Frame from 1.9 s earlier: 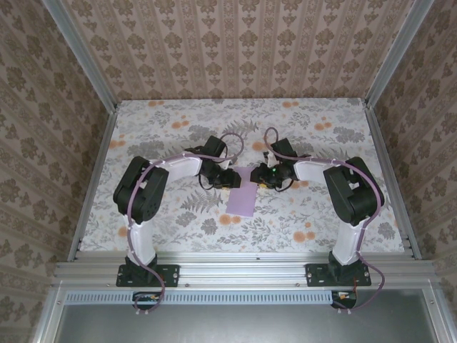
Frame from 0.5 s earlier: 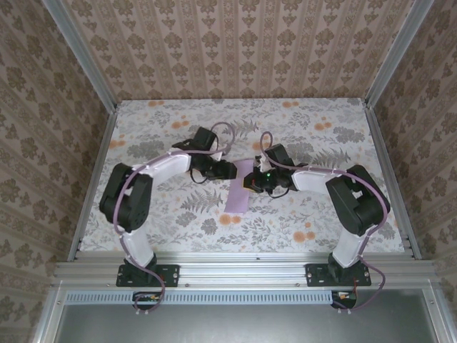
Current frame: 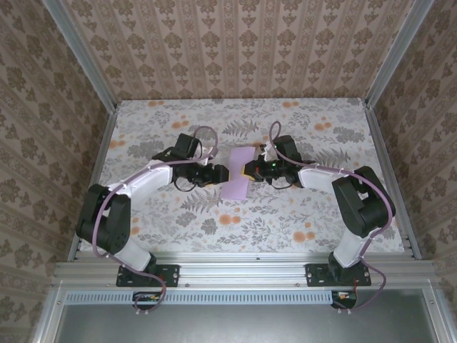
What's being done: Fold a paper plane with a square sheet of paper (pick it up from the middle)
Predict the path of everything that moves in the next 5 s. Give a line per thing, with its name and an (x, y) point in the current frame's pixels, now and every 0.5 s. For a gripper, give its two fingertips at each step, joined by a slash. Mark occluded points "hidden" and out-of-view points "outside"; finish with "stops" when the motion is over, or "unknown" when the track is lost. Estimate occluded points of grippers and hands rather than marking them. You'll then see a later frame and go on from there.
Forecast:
purple paper sheet: (238, 174) (236, 167) (236, 167) (236, 167) (236, 169) (234, 176) (235, 179) (237, 182) (240, 183) stops
robot's left gripper: (218, 182)/(229, 179) (218, 184)/(229, 181) (220, 183)/(228, 181) (218, 184)/(224, 182) (219, 185)/(221, 184) (220, 188)/(220, 188) (220, 196)/(221, 195) (223, 197)/(223, 197) (227, 196)/(227, 196) stops
robot's right gripper: (241, 173)/(241, 173) (239, 167)/(240, 167) (239, 167)/(240, 167) (239, 167)/(240, 168) (240, 167)/(240, 168) (236, 175)/(237, 175) (236, 181)/(237, 182) (240, 181)/(246, 184) (257, 176)/(265, 178) (251, 177)/(254, 178) (249, 178)/(251, 179)

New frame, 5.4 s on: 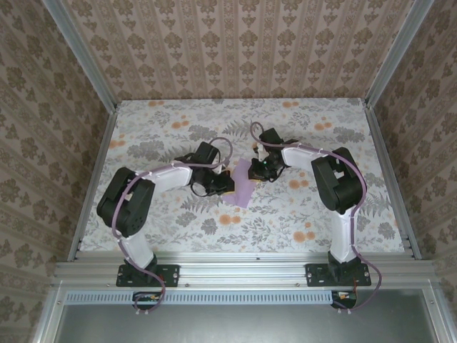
robot's left gripper: (233, 191)/(234, 191) (238, 188)/(238, 188) (242, 187)/(242, 187) (244, 186)/(245, 186) (244, 188)/(245, 187) (244, 187)/(245, 187) (244, 188)/(246, 187) (244, 187)/(251, 185) (245, 187)/(252, 185) (246, 186)/(250, 185) (247, 187)/(248, 186)

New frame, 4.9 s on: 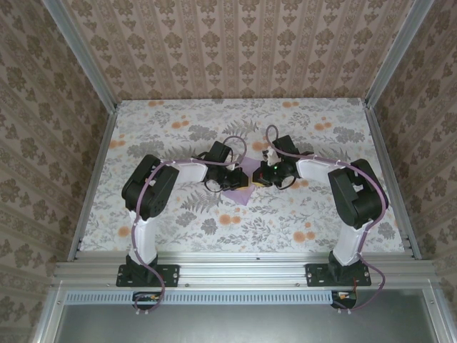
robot's left gripper: (247, 187)/(248, 186) (247, 186)/(248, 186) (247, 187)/(249, 186) (248, 194)/(250, 193) (249, 199)/(251, 199) (248, 204)/(250, 203) (249, 203)/(251, 203) (246, 183)/(248, 183) (241, 183)/(243, 182) stops
robot's right gripper: (251, 182)/(252, 182) (250, 186)/(250, 186) (251, 186)/(251, 186) (251, 186)/(251, 186) (251, 186)/(251, 186) (251, 186)/(252, 186) (251, 186)/(252, 186) (251, 186)/(252, 186) (251, 186)/(252, 186) (250, 186)/(251, 186) (236, 188)/(237, 188)

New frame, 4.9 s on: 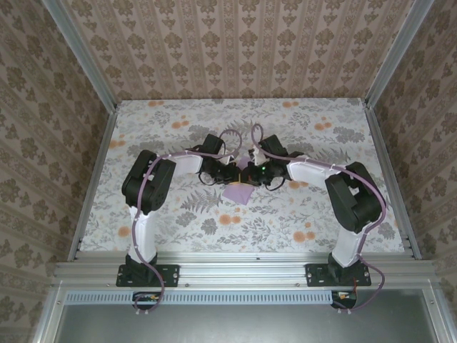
robot's left gripper: (240, 182)/(242, 181) (240, 182)/(242, 181) (240, 181)/(242, 181) (240, 181)/(242, 180) (237, 173)/(239, 172) (235, 168)/(238, 168) (243, 181)/(245, 181) stops
robot's right gripper: (239, 182)/(240, 182) (237, 198)/(238, 198) (238, 200)/(239, 200) (240, 201)/(240, 201) (240, 201)/(240, 201) (240, 203)/(241, 203) (242, 206)/(242, 206) (243, 208)/(245, 208) (241, 195)/(243, 196) (245, 203)/(247, 204) (254, 205)/(257, 206)

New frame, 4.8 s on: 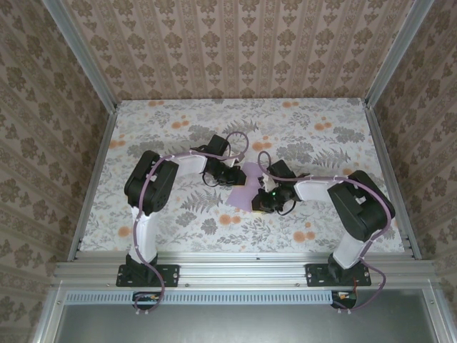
purple paper sheet: (247, 187) (247, 186) (246, 186) (246, 186) (246, 186) (244, 185) (242, 181) (240, 176) (240, 173) (239, 170) (239, 167)
robot's left gripper: (243, 185)/(245, 184) (242, 184)/(244, 184) (242, 184)/(244, 183) (242, 183)/(244, 183) (242, 183)/(245, 183) (240, 180)/(246, 179) (226, 168)/(235, 166) (228, 173)/(236, 167) (230, 167)/(237, 160) (233, 164)/(238, 157) (234, 164)/(239, 158)
robot's right gripper: (252, 209)/(253, 210) (256, 192)/(262, 195) (253, 184)/(259, 187) (252, 187)/(258, 189) (248, 189)/(253, 191) (248, 192)/(249, 192) (243, 184)/(243, 184) (239, 174)/(239, 175) (238, 169)/(238, 170) stops

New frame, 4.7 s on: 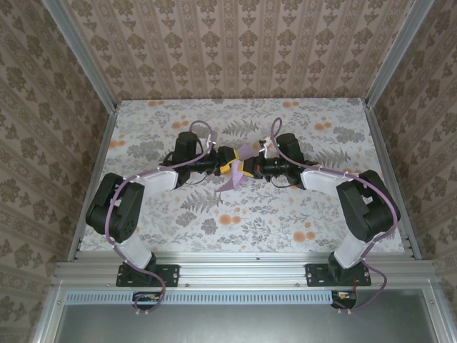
purple paper sheet: (239, 169) (239, 167) (239, 164) (240, 164) (241, 163) (241, 163) (243, 165) (246, 168) (265, 158) hidden (267, 184)
robot's left gripper: (233, 164)/(238, 157) (234, 164)/(238, 159) (235, 164)/(238, 161) (236, 164)/(236, 163) (236, 161)/(237, 161) (237, 161)/(238, 161) (234, 165)/(234, 164) (231, 168)/(235, 164) (221, 161)/(228, 154) (218, 169)/(227, 161) (211, 182)/(220, 174)
robot's right gripper: (239, 169)/(239, 169) (241, 169)/(241, 169) (242, 168)/(242, 168) (242, 167)/(244, 169) (245, 172)/(251, 181) (237, 168)/(240, 177) (239, 170)/(240, 175) (243, 174)/(243, 175) (273, 175)/(274, 176) (292, 180)/(293, 180) (258, 191)/(264, 189)

